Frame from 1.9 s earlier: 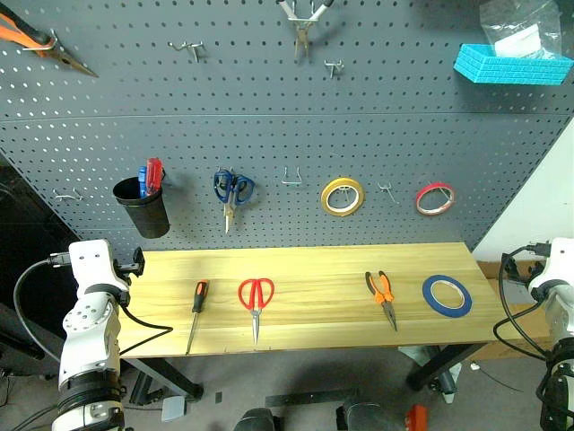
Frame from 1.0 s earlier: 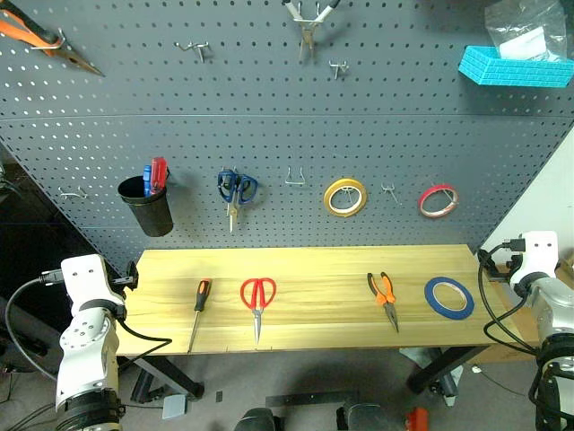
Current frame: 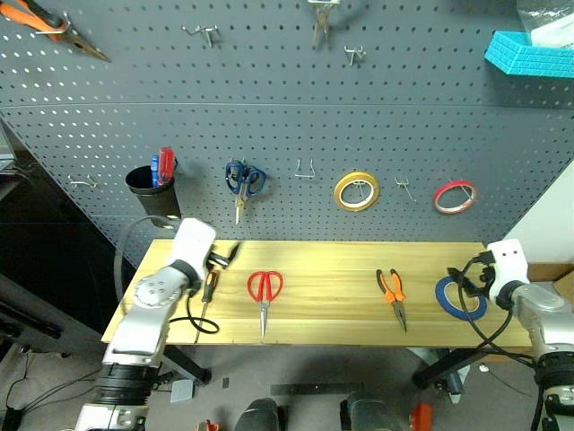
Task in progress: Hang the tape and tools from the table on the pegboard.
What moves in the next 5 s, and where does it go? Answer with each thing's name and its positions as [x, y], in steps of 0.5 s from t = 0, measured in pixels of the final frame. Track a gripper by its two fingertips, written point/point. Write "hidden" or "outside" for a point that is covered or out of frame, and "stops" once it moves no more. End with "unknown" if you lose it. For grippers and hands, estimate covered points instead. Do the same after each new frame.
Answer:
blue tape roll: [461, 298] [458, 279] [456, 271] [460, 272] [439, 185] [418, 173] [407, 164] [400, 163] [395, 163] [390, 162] [400, 162]
orange and black pliers: [393, 296] [391, 281] [391, 274] [392, 273] [388, 270] [389, 269] [388, 268] [387, 267] [376, 253] [363, 235] [307, 154]
red scissors: [265, 297] [258, 288] [257, 282] [256, 281] [252, 280] stops
black and orange screwdriver: [207, 303] hidden hidden hidden hidden hidden [187, 287] stops
left gripper: [240, 242]/[208, 233] [299, 271]/[282, 242] [325, 283]/[315, 246] [335, 265]/[319, 228] [333, 236]/[314, 200] [335, 229]/[316, 193] [310, 242]/[295, 207] [301, 254]/[289, 217] [283, 250]/[267, 217] [262, 243]/[240, 215] [231, 208]/[198, 189]
right gripper: [449, 269]/[480, 258] [434, 277]/[459, 259] [434, 277]/[450, 264] [444, 279]/[451, 272] [418, 210]/[425, 203] [399, 198]/[406, 192] [378, 234]/[403, 227] [371, 260]/[399, 255] [364, 251]/[386, 248] [355, 235]/[370, 232] [305, 160]/[317, 155]

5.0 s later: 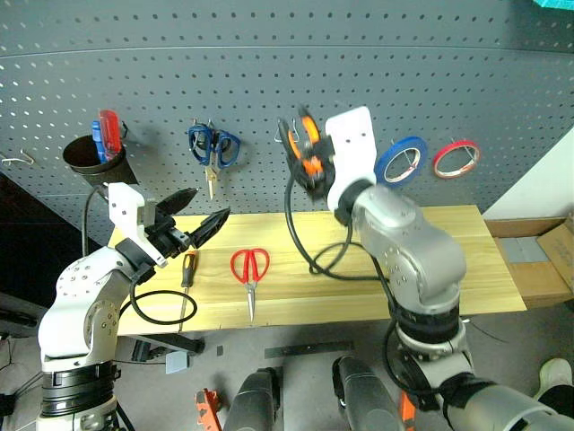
orange and black pliers: [307, 154] [281, 98] [278, 91] [286, 116] [289, 120] stops
red scissors: [250, 277] [251, 277] [251, 277] [252, 277] [252, 277] [251, 277] [248, 272] [242, 264] [228, 227] [208, 166] [219, 163]
left gripper: [231, 208]/[198, 189] [243, 198]/[212, 178] [254, 193]/[223, 172] [261, 193]/[231, 172] [261, 226]/[230, 210] [258, 283]/[225, 275] [253, 289]/[233, 285] [240, 279]/[228, 276] [220, 244]/[214, 242] [201, 188]/[194, 186] [212, 185]/[205, 183]
right gripper: [305, 160]/[317, 155] [279, 104]/[292, 100] [275, 98]/[288, 94] [280, 126]/[295, 121] [272, 182]/[301, 165] [268, 259]/[294, 228] [270, 274]/[296, 240] [276, 273]/[301, 239] [285, 266]/[308, 228] [287, 238]/[311, 198] [286, 222]/[312, 184]

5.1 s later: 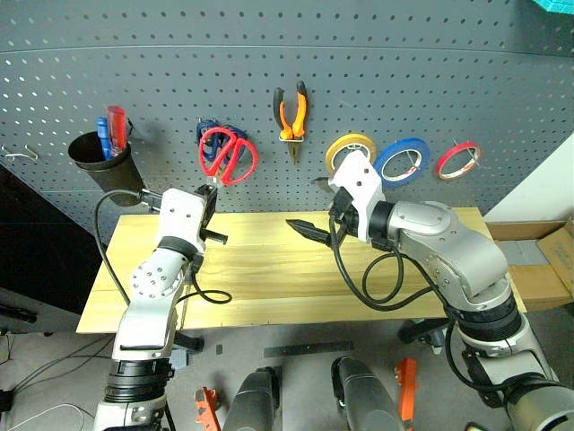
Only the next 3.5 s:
red scissors: [222, 164] [218, 162] [213, 159] stops
black and orange screwdriver: [189, 283] [189, 283] [189, 283] [178, 283] [171, 260] [136, 194] [94, 130] [71, 84]
left gripper: [215, 187]/[208, 185] [207, 222]/[184, 220] [195, 267]/[158, 263] [182, 271]/[170, 270] [175, 249]/[165, 249] [141, 180]/[129, 181] [102, 116]/[88, 119] [75, 65]/[25, 61]
right gripper: [286, 220]/[312, 181] [272, 234]/[298, 199] [258, 255]/[284, 225] [248, 247]/[273, 218] [248, 238]/[276, 201] [240, 220]/[269, 179] [230, 199]/[259, 155] [222, 182]/[252, 136]

